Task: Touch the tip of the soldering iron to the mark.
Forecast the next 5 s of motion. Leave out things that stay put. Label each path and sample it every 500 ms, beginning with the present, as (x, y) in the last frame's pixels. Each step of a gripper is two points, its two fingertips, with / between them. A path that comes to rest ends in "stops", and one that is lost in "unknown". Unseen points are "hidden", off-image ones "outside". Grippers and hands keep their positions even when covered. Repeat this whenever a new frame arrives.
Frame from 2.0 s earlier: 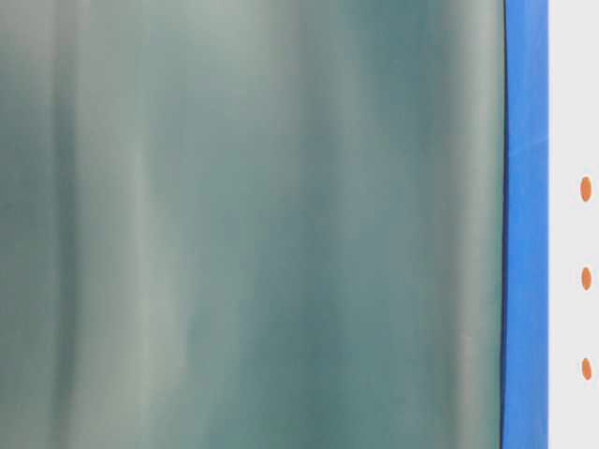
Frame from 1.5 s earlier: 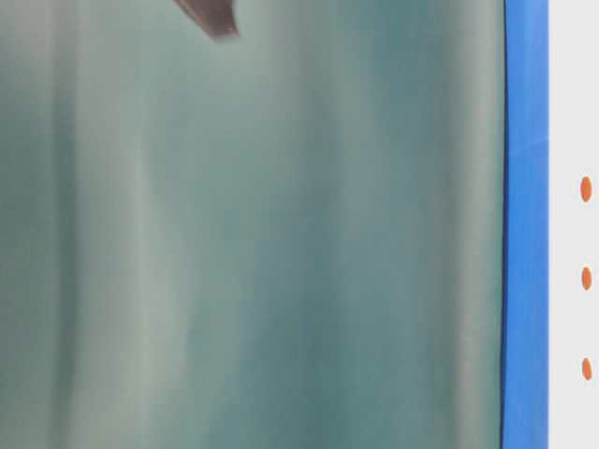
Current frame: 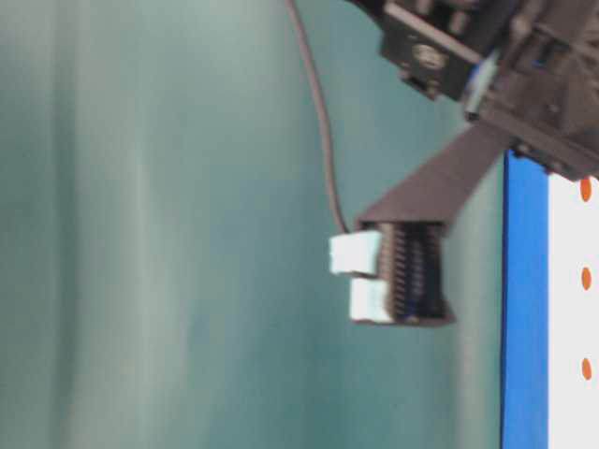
red-handled soldering iron: hidden hidden hidden hidden (452, 229) (421, 220) (400, 206) (403, 193) (414, 168) (426, 144) (463, 171)
black robot gripper: outside outside outside outside (482, 186)/(487, 176) (443, 187)/(448, 178) (415, 181)/(419, 174) (419, 167)/(422, 160) (428, 140)/(430, 133) (438, 115)/(439, 107) (476, 142)/(477, 134)

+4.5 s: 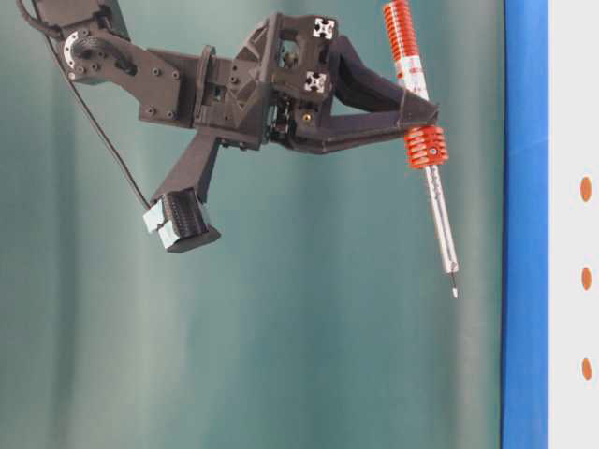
red-handled soldering iron: (425, 144) (463, 171) (501, 198) (539, 224) (546, 219) (547, 217) (546, 218) (544, 220) (461, 219) (400, 209) (413, 157)
black robot gripper: (437, 114)/(438, 107) (475, 142)/(476, 134) (514, 169)/(514, 161) (552, 197)/(552, 189) (559, 191)/(559, 182) (562, 189)/(562, 179) (560, 190)/(560, 181) (559, 191)/(559, 182) (476, 192)/(477, 183) (415, 183)/(416, 174) (426, 130)/(427, 121)

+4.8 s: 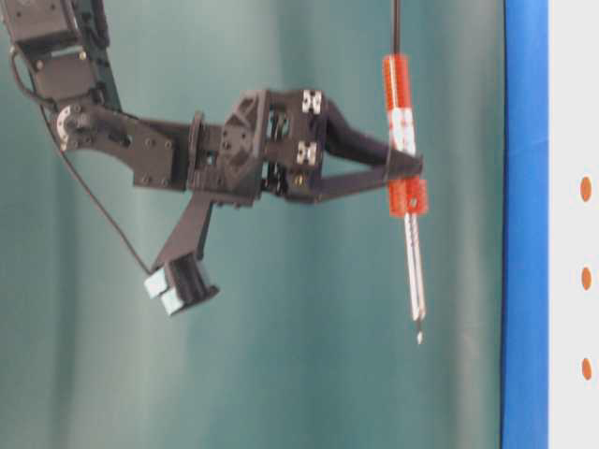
red-handled soldering iron: (407, 194) (422, 101) (420, 106) (501, 121) (544, 130) (551, 132) (551, 132) (551, 132) (549, 133) (418, 160) (375, 146)
black robot gripper: (420, 167)/(421, 159) (436, 71)/(436, 63) (434, 77)/(435, 68) (515, 92)/(514, 83) (558, 99)/(557, 91) (566, 100)/(565, 92) (566, 100)/(565, 92) (565, 101)/(564, 92) (563, 103)/(562, 93) (432, 133)/(433, 125) (389, 118)/(390, 109)

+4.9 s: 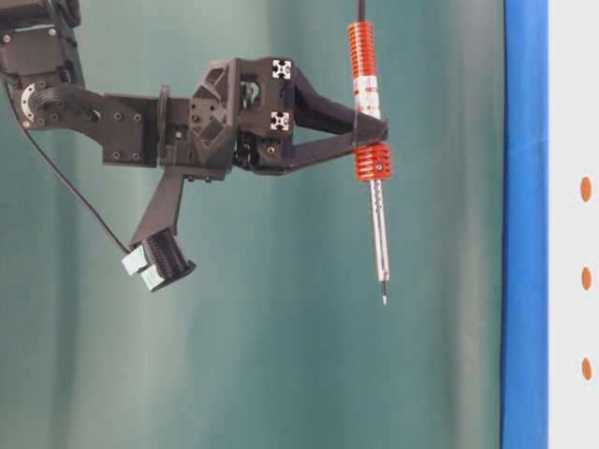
red-handled soldering iron: (373, 159) (388, 85) (390, 52) (472, 52) (501, 50) (529, 47) (546, 45) (546, 45) (530, 49) (467, 63) (397, 73)
black robot gripper: (387, 132)/(387, 123) (401, 57)/(401, 49) (404, 21)/(404, 12) (481, 21)/(480, 12) (512, 17)/(511, 9) (542, 13)/(541, 5) (561, 11)/(559, 3) (561, 11)/(559, 3) (544, 16)/(543, 8) (479, 31)/(479, 23) (410, 43)/(410, 34)

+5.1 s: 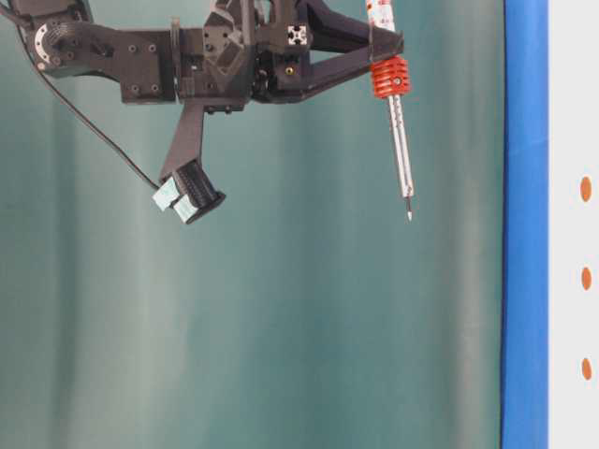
red-handled soldering iron: (389, 74) (403, 64) (435, 2) hidden (485, 104) (477, 250) (594, 298) hidden hidden hidden hidden
black robot gripper: (402, 45)/(402, 36) (418, 29)/(420, 19) outside outside (519, 46)/(521, 34) (512, 201)/(516, 183) (597, 245)/(597, 228) outside outside outside outside

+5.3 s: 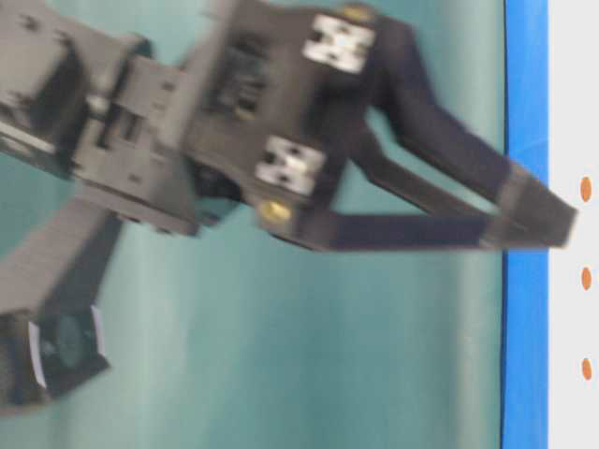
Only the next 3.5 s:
black robot gripper: (571, 228)/(529, 239) (492, 238)/(505, 225) (429, 185)/(427, 183) (367, 131)/(350, 139) outside outside outside outside

